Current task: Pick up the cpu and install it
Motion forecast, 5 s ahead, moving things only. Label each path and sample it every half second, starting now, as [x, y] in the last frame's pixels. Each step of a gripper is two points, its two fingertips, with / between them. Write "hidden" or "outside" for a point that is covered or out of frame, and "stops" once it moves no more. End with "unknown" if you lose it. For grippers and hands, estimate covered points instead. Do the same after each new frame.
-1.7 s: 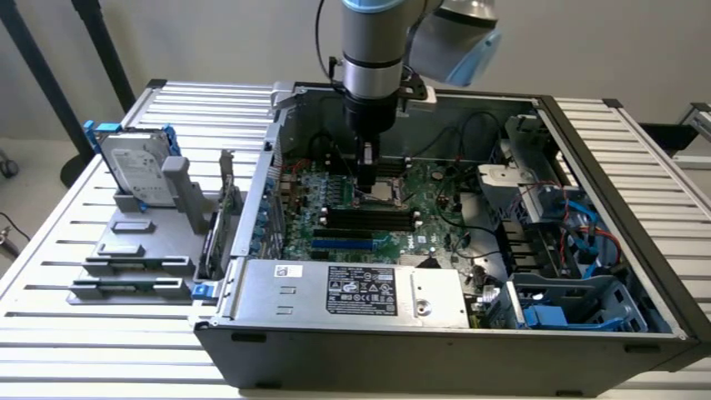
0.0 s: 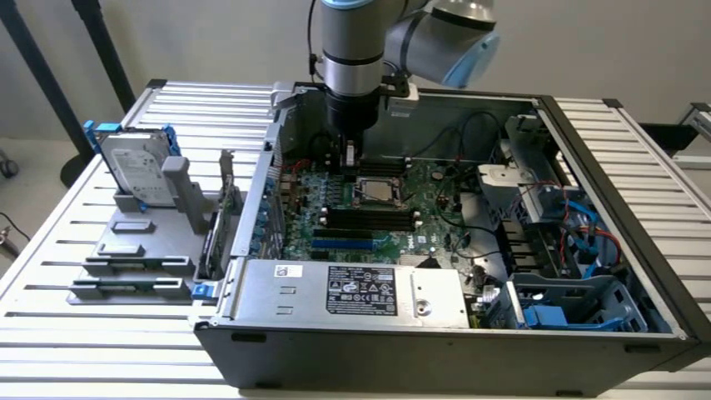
gripper: [351, 180]/[351, 180] [351, 180]/[351, 180] [351, 180]/[351, 180] [353, 176]/[353, 176] [363, 171]/[363, 170] [377, 169]/[377, 169] [392, 167]/[392, 167] [407, 165]/[407, 164] [421, 163]/[421, 162] [436, 162]/[436, 162] [440, 164]/[440, 164]

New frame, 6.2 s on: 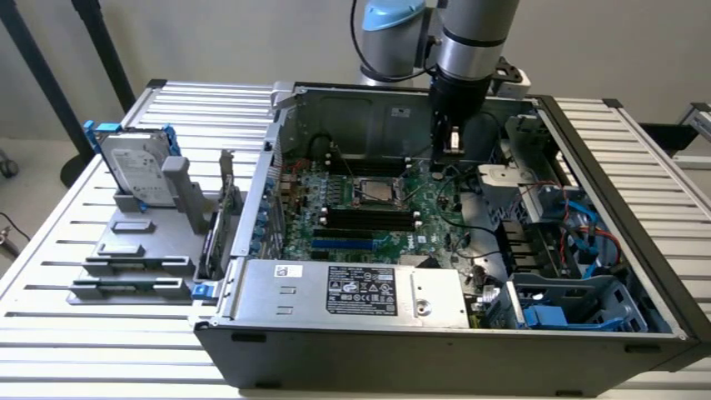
metal CPU socket load plate: [412, 182] [411, 181] [410, 180] [404, 178] [396, 179] [381, 190] stops
gripper: [435, 170]/[435, 169] [432, 172]/[432, 172] [427, 171]/[427, 171] [418, 170]/[417, 170] [407, 170]/[407, 169] [395, 168]/[395, 168] [383, 167]/[383, 167] [372, 167]/[372, 167] [360, 168]/[360, 167] [348, 168]/[348, 168] [342, 168]/[342, 168]

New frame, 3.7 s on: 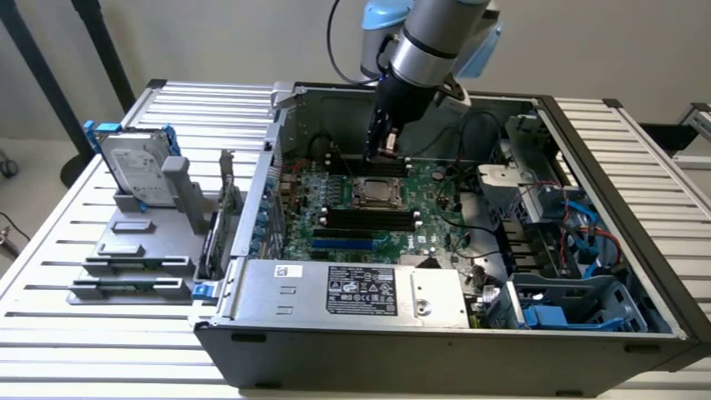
gripper: [367, 167]/[367, 167] [355, 168]/[355, 168] [344, 168]/[344, 168] [342, 168]/[342, 168] [342, 168]/[342, 168] [342, 168]/[342, 168] [342, 168]/[342, 168] [335, 167]/[335, 167] [328, 165]/[328, 165] stops

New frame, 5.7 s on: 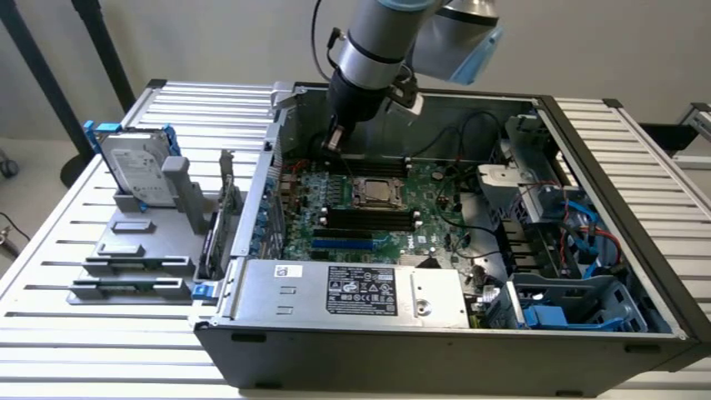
thin metal socket lever: [344, 162] [344, 162] [344, 162] [344, 162] [345, 162] [345, 162] [345, 161] [348, 161] [351, 161] [355, 160] [359, 160]
gripper: [329, 160]/[329, 160] [330, 156]/[330, 156] [331, 151]/[331, 151] [328, 149]/[328, 149] [326, 148]/[326, 148] [328, 148]/[328, 147] [330, 147]/[330, 147] [331, 147]/[332, 146] [334, 147]/[335, 147] [342, 149]/[342, 148] [352, 149]/[352, 149]

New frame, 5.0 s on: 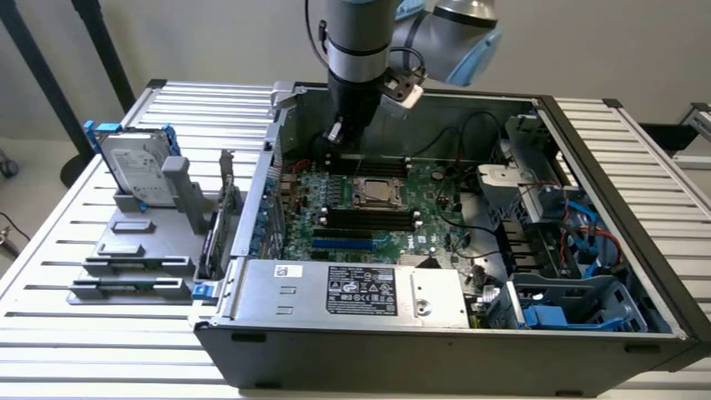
thin metal socket lever: [359, 160] [364, 163] [368, 165] [369, 165] [370, 166] [371, 167] stops
gripper: [352, 149]/[352, 149] [357, 151]/[357, 151] [357, 156]/[357, 156] [357, 160]/[357, 160] [357, 164]/[357, 164] [357, 168]/[357, 168] stops

